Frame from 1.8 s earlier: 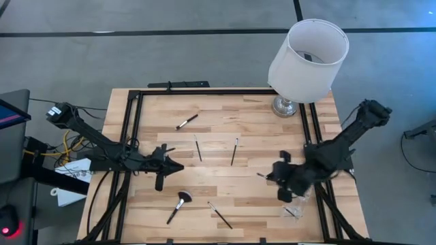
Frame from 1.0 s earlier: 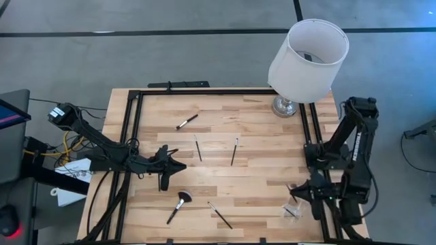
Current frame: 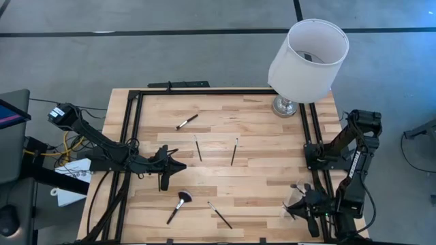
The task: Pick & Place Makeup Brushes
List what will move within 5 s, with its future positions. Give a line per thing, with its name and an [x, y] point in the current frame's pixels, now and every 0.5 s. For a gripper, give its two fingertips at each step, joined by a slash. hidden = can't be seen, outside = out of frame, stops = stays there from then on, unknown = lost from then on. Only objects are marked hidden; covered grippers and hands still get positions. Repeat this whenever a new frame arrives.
robot's left gripper: [186, 166]/[187, 167] [186, 166]/[187, 167] [186, 166]/[187, 167] [186, 170]/[186, 171] [186, 166]/[186, 167] [186, 159]/[186, 160] [185, 159]/[185, 160] [189, 155]/[189, 156] stops
robot's right gripper: [289, 213]/[289, 211] [288, 211]/[288, 209] [286, 209]/[286, 206] [262, 181]/[262, 177] [239, 148]/[240, 145] [227, 143]/[228, 140] [228, 138]/[229, 136] [230, 147]/[231, 144] [232, 142]/[234, 140] [233, 145]/[237, 141] [233, 147]/[236, 144]

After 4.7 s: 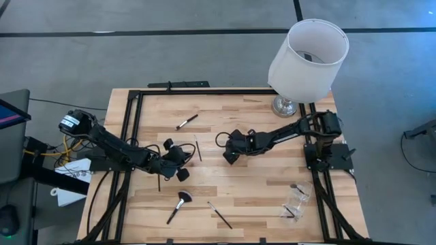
slim brush with silver ferrule: [234, 152] hidden hidden hidden [245, 153] [247, 158] [255, 169] [269, 183] [278, 202] [282, 207] [285, 212]
robot's right gripper: [232, 146]/[236, 143] [234, 148]/[236, 146] [239, 151]/[242, 148] [240, 153]/[242, 150] [240, 153]/[240, 153] [239, 158]/[240, 157] [243, 164]/[243, 164] [270, 178]/[270, 178] [278, 206]/[278, 206] [280, 211]/[280, 210] [282, 208]/[282, 208]

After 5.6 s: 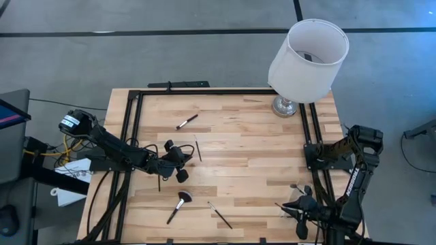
large fan makeup brush: [178, 207] [178, 207] [178, 207] [178, 207] [178, 207] [178, 207] [178, 207] [178, 206] [179, 202] [183, 196] [187, 190]
robot's left gripper: [192, 156]/[192, 157] [192, 156]/[192, 157] [192, 156]/[192, 157] [187, 136]/[189, 139] [175, 183]/[175, 187] [170, 206]/[171, 211] [177, 202]/[181, 209] [174, 200]/[179, 209] [173, 200]/[174, 201] [185, 186]/[185, 188] [193, 190]/[192, 192]
robot's right gripper: [282, 209]/[282, 206] [277, 206]/[278, 202] [252, 182]/[254, 178] [241, 168]/[243, 164] [242, 177]/[244, 173] [242, 172]/[243, 169] [242, 161]/[243, 157] [245, 155]/[247, 152] [245, 156]/[247, 153] [239, 163]/[241, 160] [216, 188]/[218, 181]

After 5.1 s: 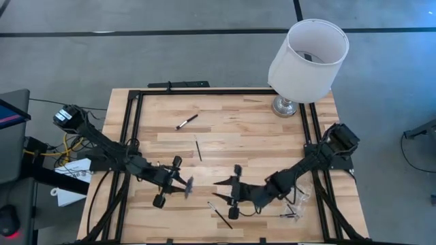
large fan makeup brush: [187, 189] [200, 191] [212, 193] [225, 195] [230, 198] [226, 196] [248, 198] [272, 186] [284, 189] [290, 194] [291, 194]
robot's left gripper: [192, 188]/[191, 191] [201, 183]/[201, 185] [216, 189]/[215, 192] [225, 193]/[224, 196] [229, 195]/[228, 198] [229, 195]/[228, 198] [229, 190]/[228, 196] [204, 178]/[201, 186] [196, 181]/[194, 188] [194, 177]/[193, 183] [193, 176]/[192, 182]
robot's right gripper: [212, 193]/[213, 185] [210, 198]/[210, 188] [215, 199]/[215, 189] [225, 197]/[227, 186] [222, 197]/[224, 186] [224, 193]/[224, 189] [243, 190]/[244, 188] [271, 187]/[272, 185] [285, 195]/[285, 193] [290, 199]/[291, 197] [291, 200]/[293, 197]

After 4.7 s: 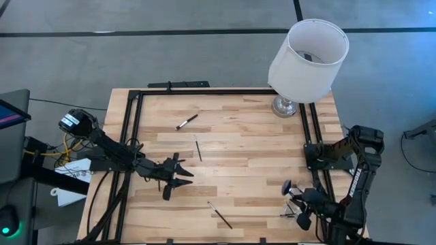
large fan makeup brush: [291, 195] [290, 194] [290, 194] [293, 195] [297, 195] [302, 197] [304, 198] hidden [305, 198] stops
robot's left gripper: [194, 177]/[193, 182] [193, 176]/[192, 182] [192, 176]/[191, 182] [192, 176]/[191, 182] [192, 176]/[191, 181] [186, 169]/[186, 175] [180, 163]/[181, 167] [183, 153]/[185, 158] [189, 139]/[196, 145] [194, 138]/[201, 143] [194, 140]/[196, 143]
robot's right gripper: [291, 199]/[292, 197] [292, 200]/[294, 197] [295, 202]/[297, 199] [295, 200]/[295, 200] [299, 204]/[299, 204] [292, 207]/[292, 206] [284, 203]/[284, 203] [257, 176]/[257, 176] [243, 164]/[243, 164] [243, 160]/[243, 160] [244, 153]/[244, 153]

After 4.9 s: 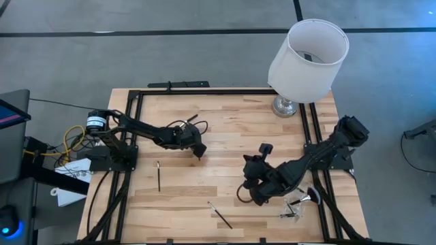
fine-tipped makeup brush: [197, 148] [191, 148] [200, 156] [201, 166] [200, 174] [213, 180] [218, 182] [218, 182] [222, 183] [230, 184] [267, 199]
robot's left gripper: [193, 139]/[197, 143] [196, 144]/[196, 145] [204, 148]/[204, 148] [208, 174]/[207, 174] [199, 175]/[199, 175] [217, 181]/[217, 181] [219, 183]/[219, 183] [219, 183]/[219, 183] [219, 182]/[219, 184] [219, 179]/[217, 188] [212, 180]/[208, 191]
robot's right gripper: [244, 155]/[244, 155] [245, 152]/[245, 152] [243, 156]/[243, 156] [223, 180]/[223, 179] [220, 181]/[220, 174] [216, 185]/[216, 179] [216, 185]/[216, 179] [216, 183]/[216, 181] [216, 183]/[216, 183] [230, 183]/[230, 183] [267, 199]/[267, 199]

